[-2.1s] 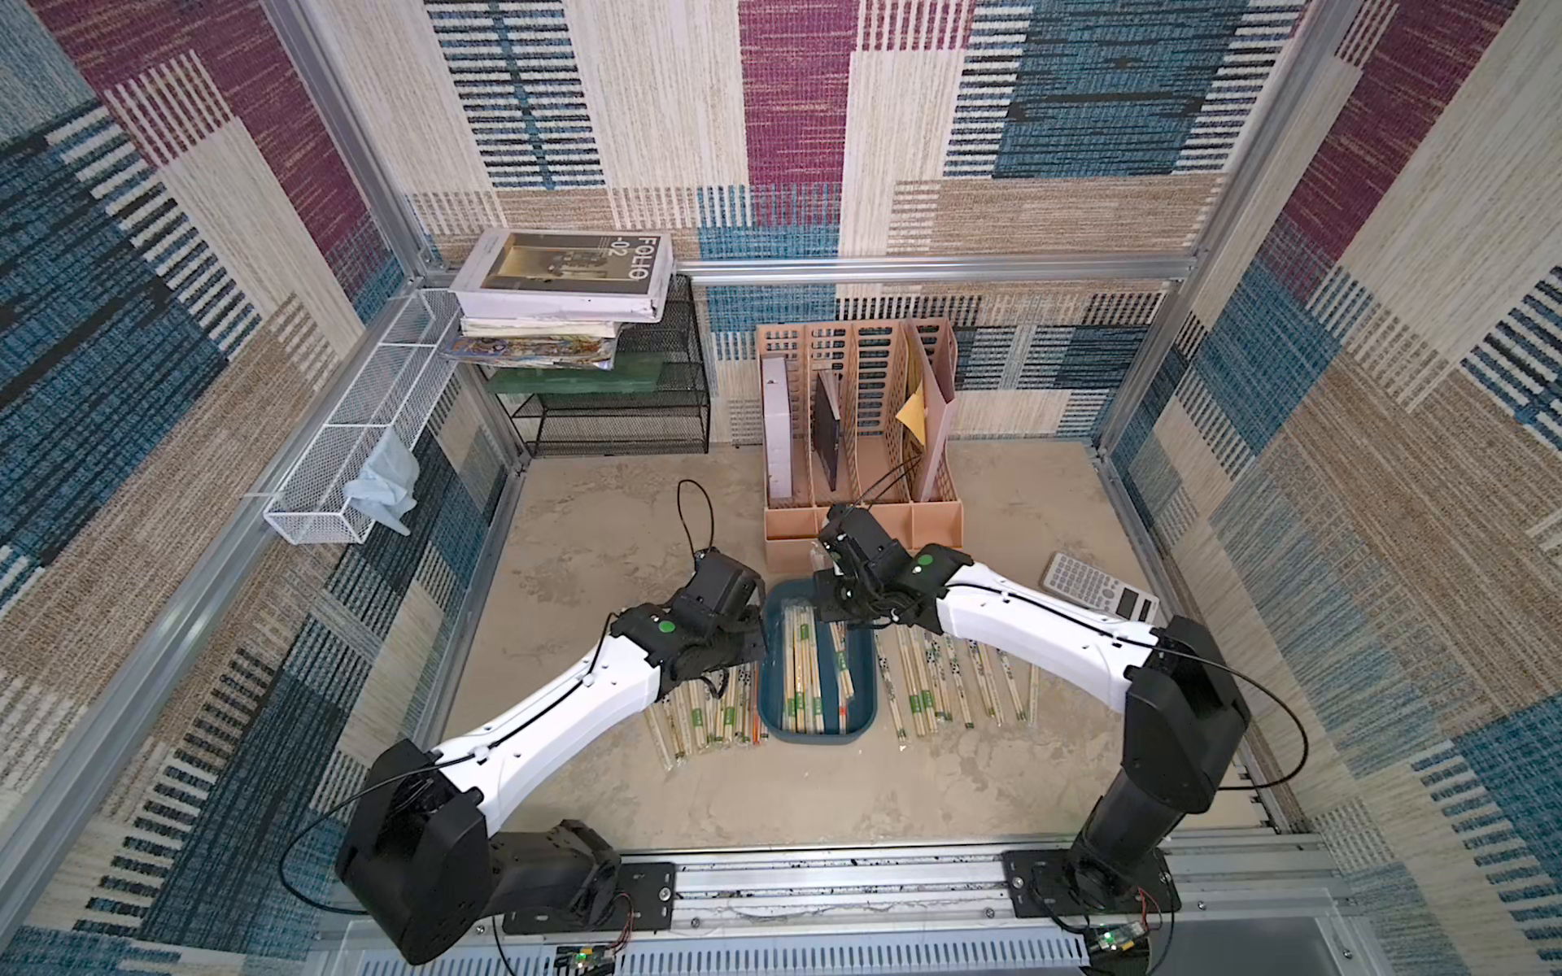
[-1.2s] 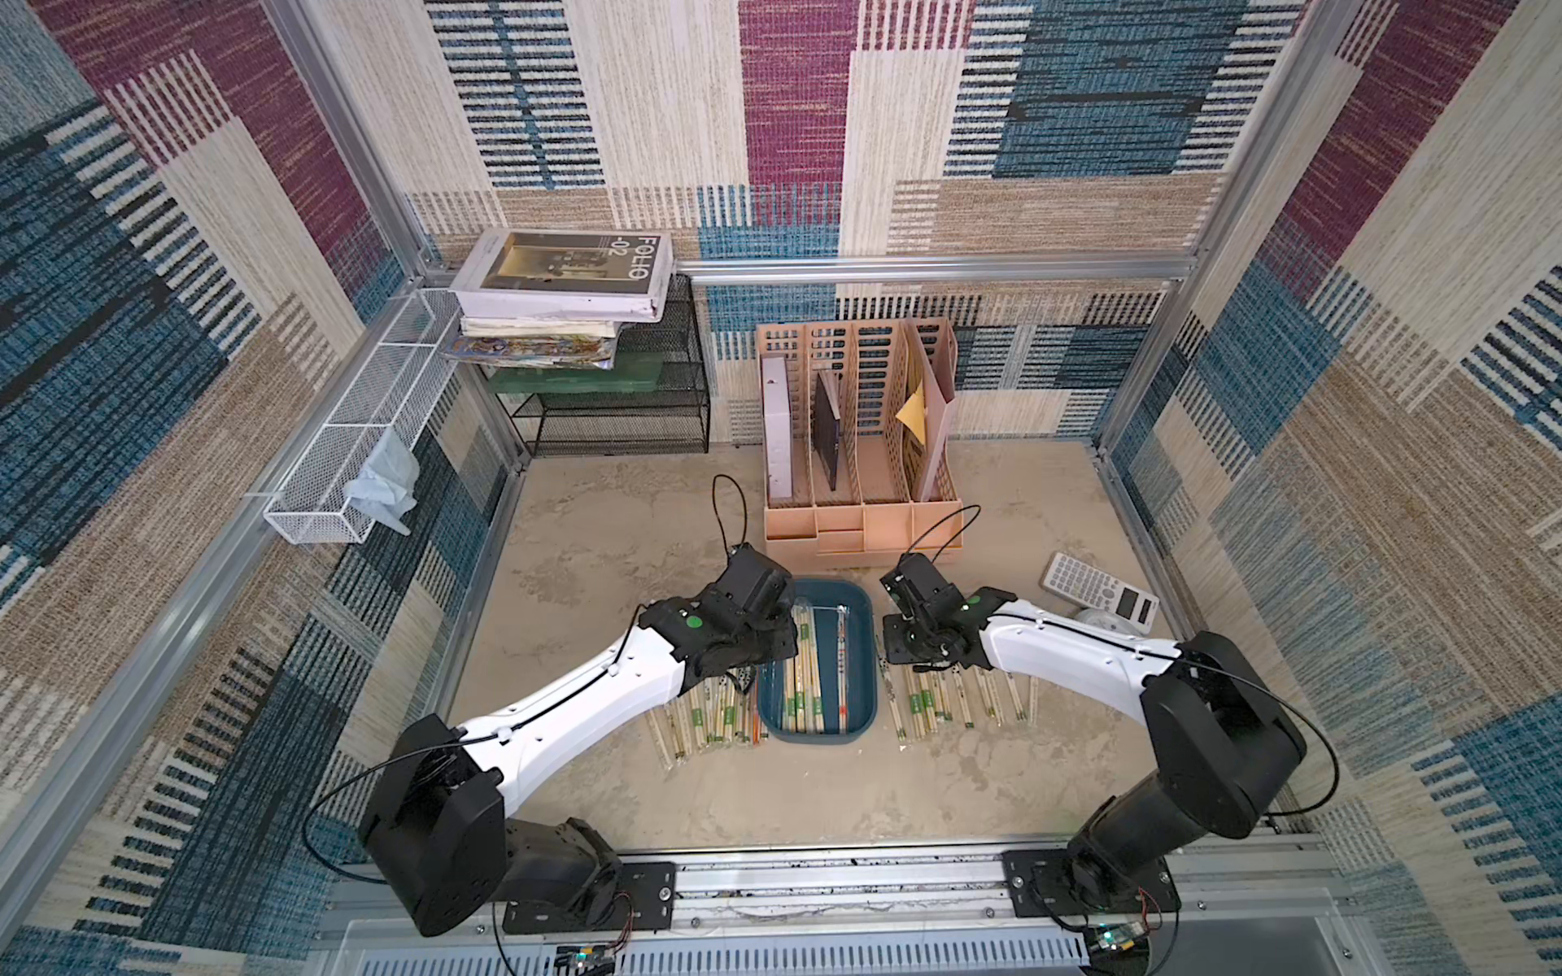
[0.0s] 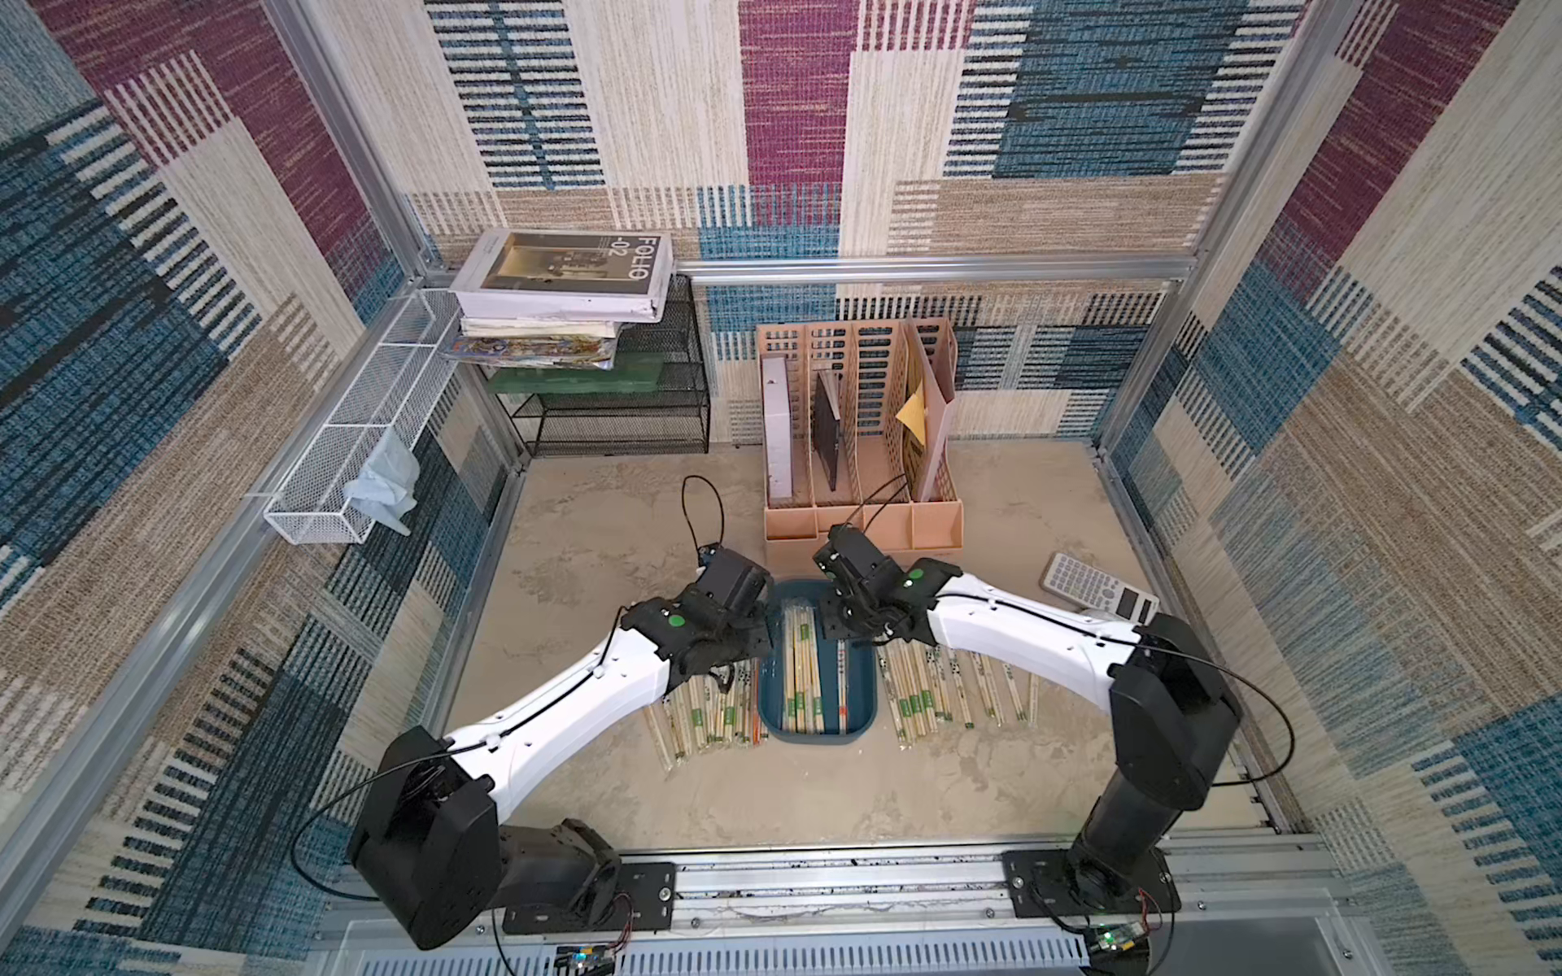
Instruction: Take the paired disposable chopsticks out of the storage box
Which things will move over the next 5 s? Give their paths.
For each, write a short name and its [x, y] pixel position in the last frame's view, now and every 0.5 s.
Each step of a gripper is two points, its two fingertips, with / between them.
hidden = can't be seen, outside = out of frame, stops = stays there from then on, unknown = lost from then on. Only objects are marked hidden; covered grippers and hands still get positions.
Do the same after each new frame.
red-label wrapped chopsticks: [842, 669] [842, 669] [839, 668] [837, 666] [837, 666] [830, 664] [826, 664] [825, 662] [833, 643] [889, 623] [959, 646]
robot's right gripper: [824, 614]/[847, 610] [820, 640]/[841, 638] [824, 645]/[844, 643] [830, 642]/[839, 641] [829, 636]/[836, 636] [823, 608]/[830, 608] [817, 610]/[837, 608] [811, 625]/[833, 623] [816, 605]/[820, 605] [886, 564]/[890, 564] [964, 609]/[968, 609]

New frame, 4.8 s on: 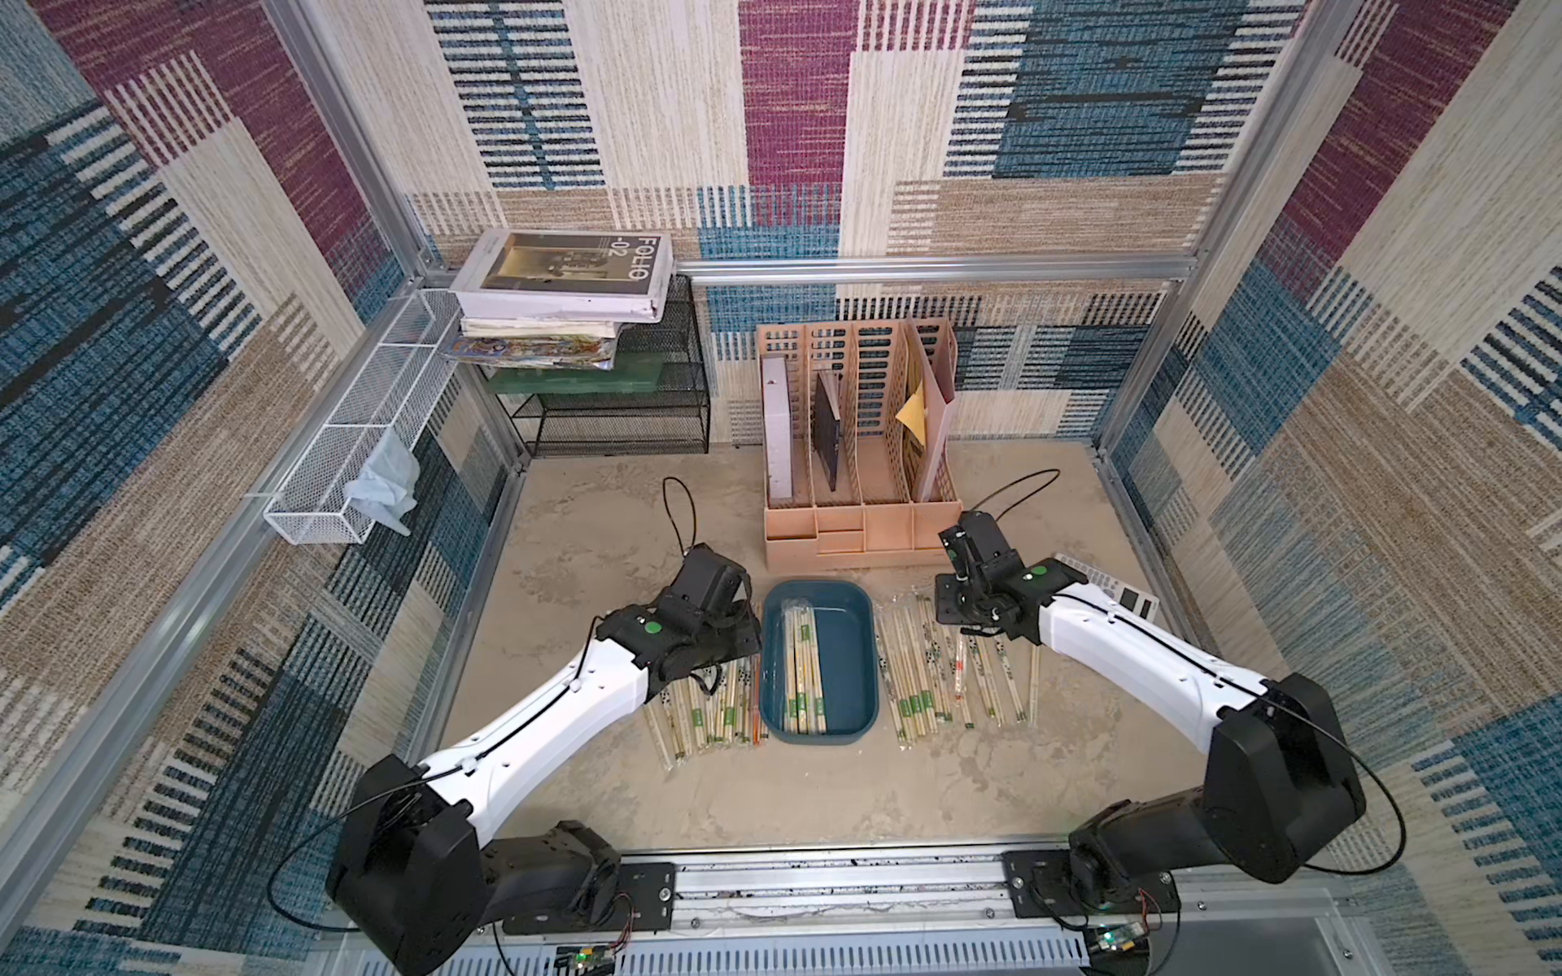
green-label wrapped chopsticks: [801, 669] [801, 669] [801, 669] [801, 669] [801, 669] [801, 669] [801, 665] [791, 647] [669, 671] [646, 701] [632, 720]
robot's left gripper: [732, 636]/[759, 627] [736, 635]/[763, 627] [744, 635]/[771, 628] [783, 635]/[809, 630] [785, 650]/[806, 648] [786, 660]/[797, 659] [794, 657]/[798, 656] [791, 625]/[795, 625] [664, 660]/[668, 659] [622, 705]/[626, 704] [618, 696]/[643, 683]
robot's right gripper: [953, 598]/[957, 598] [971, 622]/[976, 621] [953, 626]/[978, 622] [932, 598]/[959, 597] [918, 627]/[943, 628] [921, 623]/[946, 625] [922, 621]/[947, 622] [914, 617]/[939, 618] [862, 612]/[886, 609] [850, 611]/[874, 607] [862, 614]/[887, 610]

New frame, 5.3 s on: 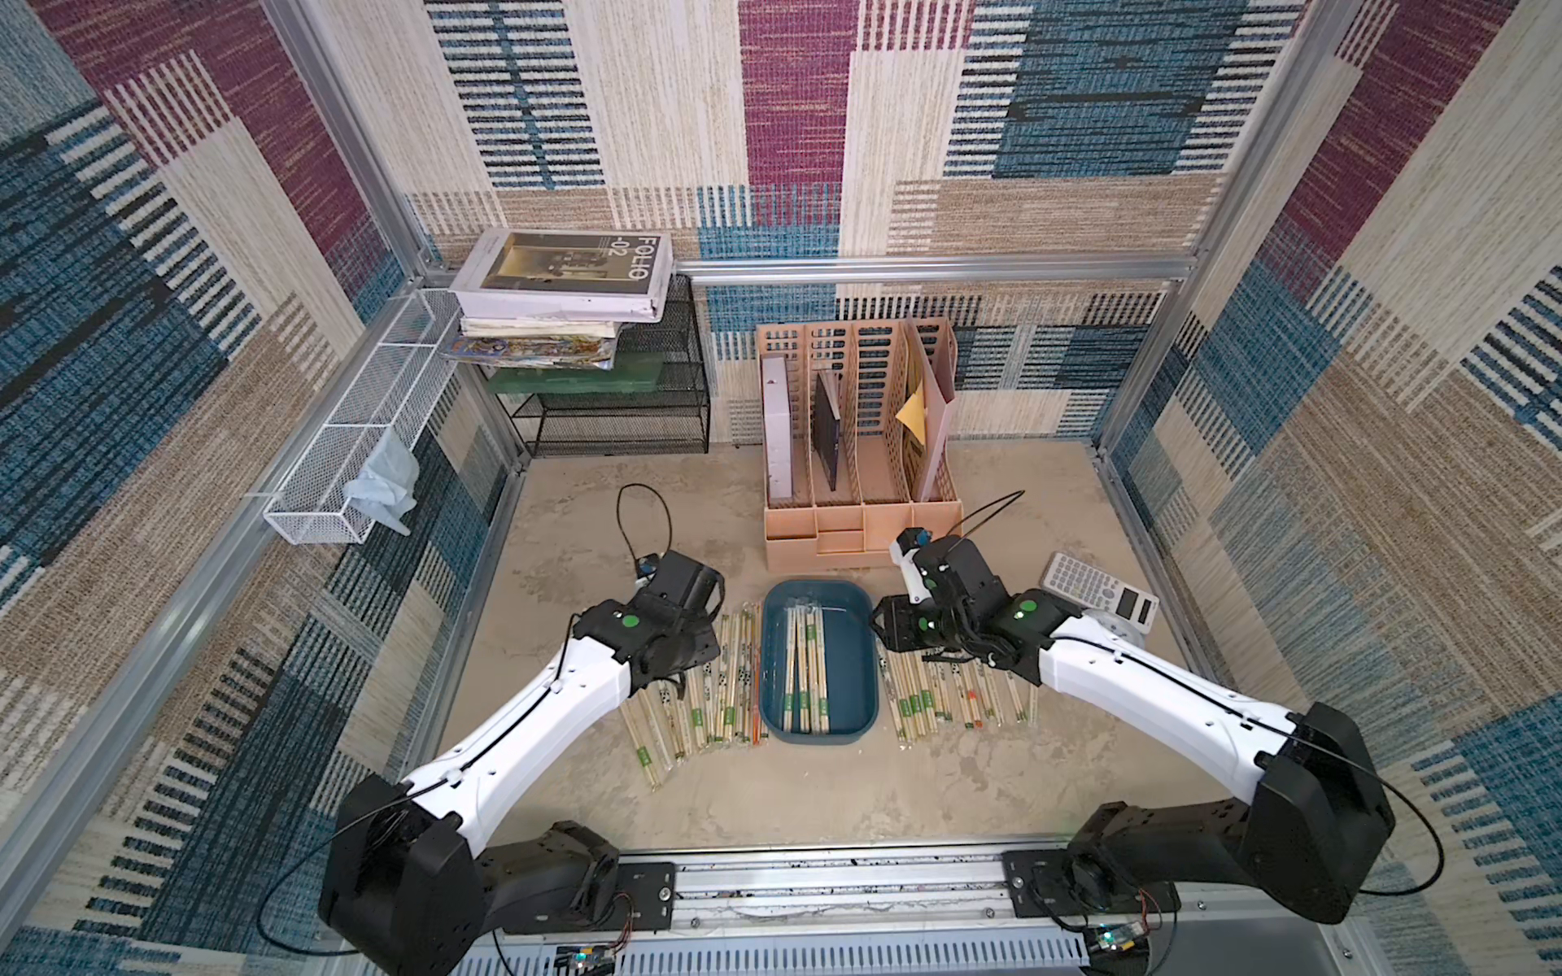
green-label wrapped chopsticks: [803, 669] [803, 669] [803, 669] [803, 669] [805, 665] [809, 658] [813, 651] [713, 664] [646, 701] [642, 715] [642, 715]
robot's left gripper: [675, 650]/[702, 640] [796, 635]/[818, 633] [795, 653]/[809, 653] [798, 657]/[810, 656] [799, 662]/[811, 661] [807, 657]/[811, 657] [811, 636]/[814, 635] [723, 630]/[726, 629] [634, 696]/[637, 695] [628, 710]/[642, 704] [662, 663]/[685, 653]

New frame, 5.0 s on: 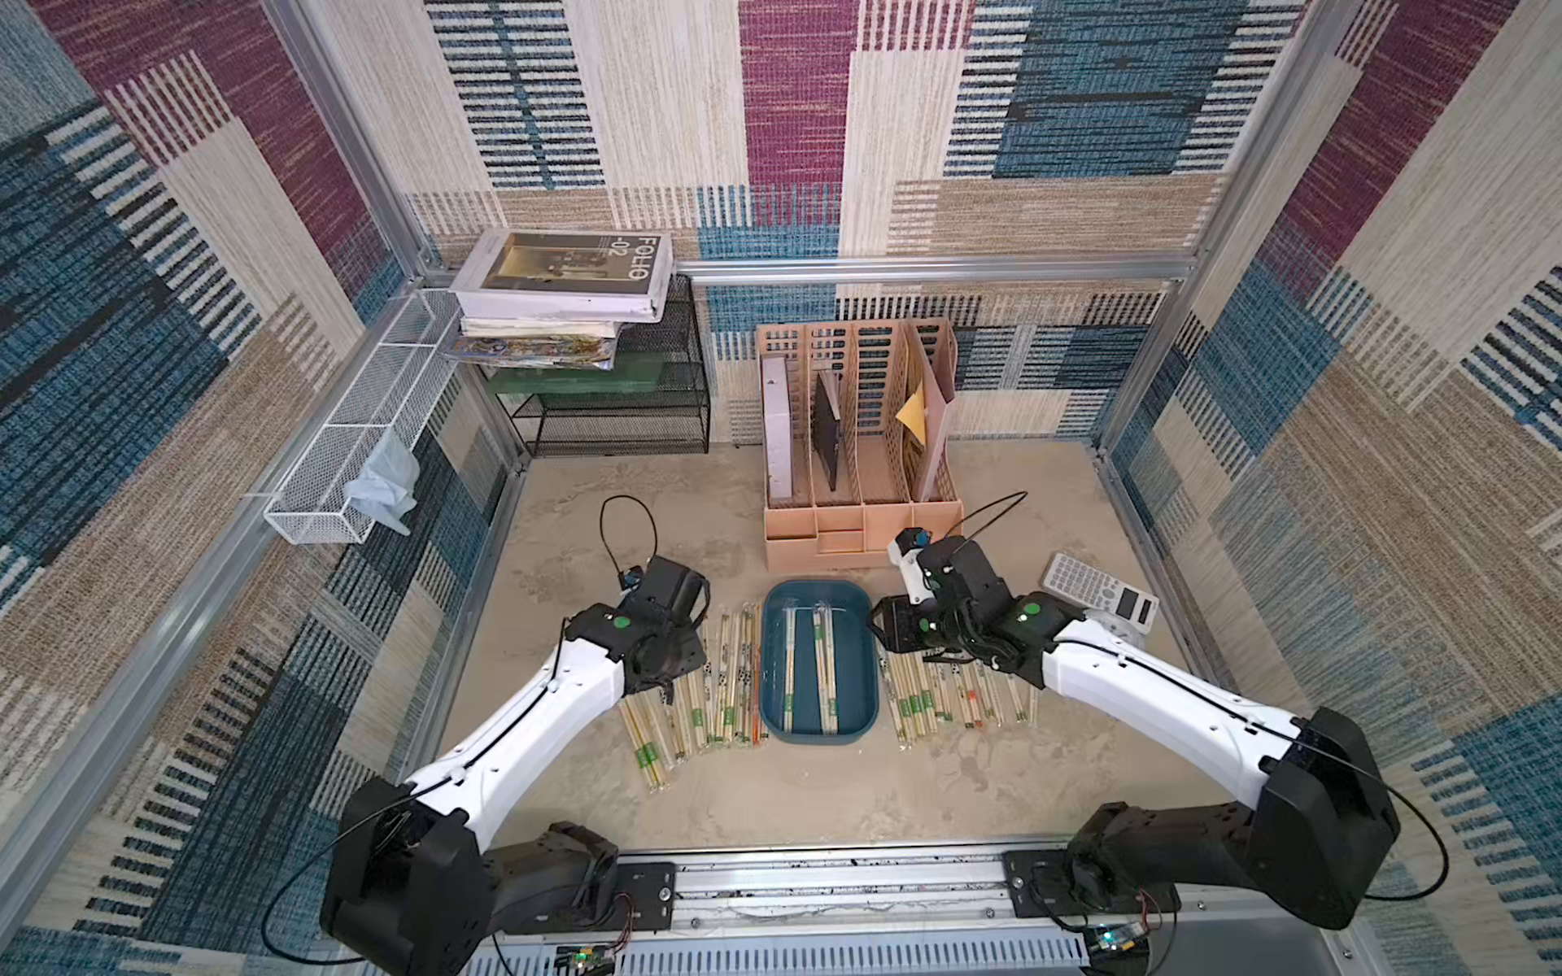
green-label wrapped chopsticks: [820, 669] [820, 669] [820, 669] [823, 669] [825, 657] [766, 666] [669, 693] [661, 708] stops
robot's left gripper: [661, 663]/[685, 653] [787, 643]/[808, 639] [812, 654]/[828, 652] [819, 657]/[829, 655] [820, 651]/[823, 651] [770, 622]/[773, 622] [662, 679]/[664, 679] [648, 689]/[650, 688] [640, 678]/[664, 668] [661, 661]/[687, 648] [679, 655]/[704, 643]
robot's right gripper: [866, 621]/[890, 617] [895, 622]/[919, 621] [901, 624]/[925, 623] [905, 622]/[929, 621] [906, 621]/[930, 621] [893, 618]/[917, 617] [861, 625]/[885, 621] [860, 625]/[884, 621] [862, 624]/[886, 620] [816, 641]/[841, 636] [821, 657]/[846, 653]

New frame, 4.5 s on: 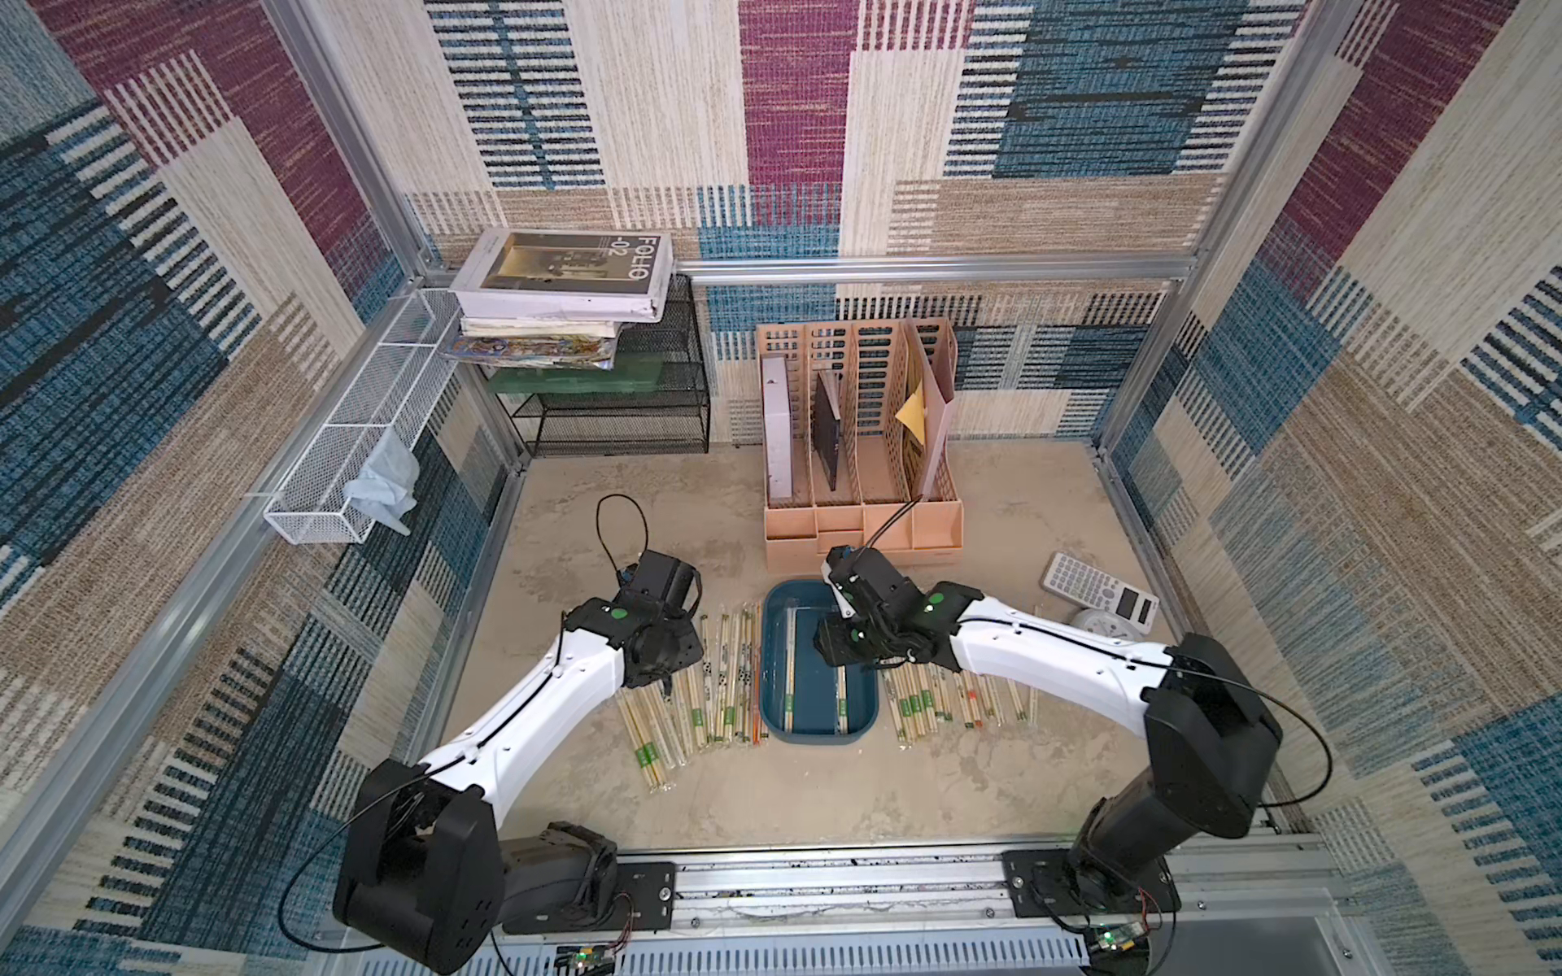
green-label wrapped chopsticks: [840, 669] [842, 669] [845, 656] [849, 640] [866, 633] [922, 659] [908, 671] stops
robot's left gripper: [661, 661]/[687, 648] [679, 655]/[704, 643] [681, 652]/[706, 640] [682, 651]/[706, 640] [691, 644]/[716, 634] [708, 638]/[733, 629] [706, 639]/[732, 630] [706, 640]/[732, 630] [695, 641]/[721, 631] [671, 644]/[696, 632] [672, 646]/[696, 634]
robot's right gripper: [816, 641]/[841, 636] [821, 657]/[846, 653] [825, 652]/[838, 650] [822, 636]/[826, 636] [866, 584]/[870, 585] [906, 631]/[909, 631] [875, 643]/[879, 643] [862, 634]/[883, 633] [803, 626]/[827, 622] [761, 646]/[786, 640] [772, 643]/[776, 642]

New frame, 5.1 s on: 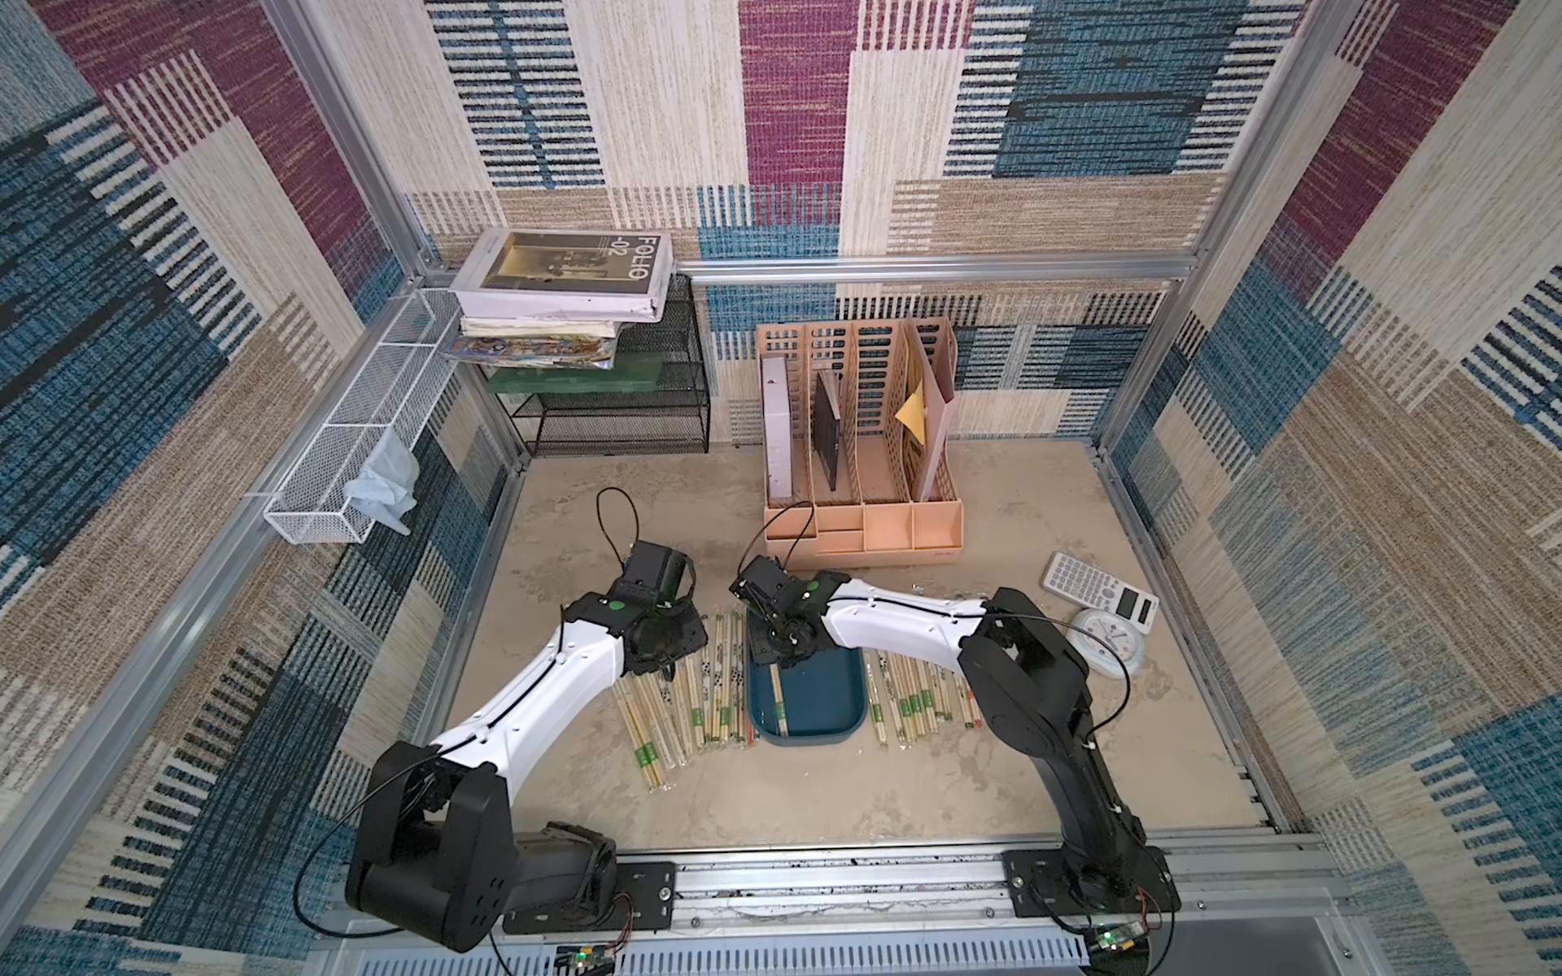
green-label wrapped chopsticks: [774, 673] [776, 673] [778, 673] [779, 673] [783, 670] [791, 655] [823, 611] [883, 630] [881, 658] [880, 670] [879, 673]
robot's left gripper: [673, 647]/[698, 634] [674, 643]/[699, 631] [675, 641]/[699, 628] [675, 641]/[699, 628] [675, 641]/[699, 629] [676, 641]/[699, 629] [679, 638]/[703, 626] [682, 633]/[706, 621] [684, 631]/[708, 620] [679, 610]/[709, 598] [593, 601]/[664, 591]
robot's right gripper: [772, 645]/[774, 644] [770, 618]/[778, 616] [760, 661]/[782, 655] [775, 670]/[781, 668] [784, 653]/[786, 652] [785, 644]/[787, 644] [822, 579]/[823, 579] [898, 626]/[899, 626] [879, 656]/[881, 656] [855, 626]/[913, 621] [983, 547]/[1045, 557]

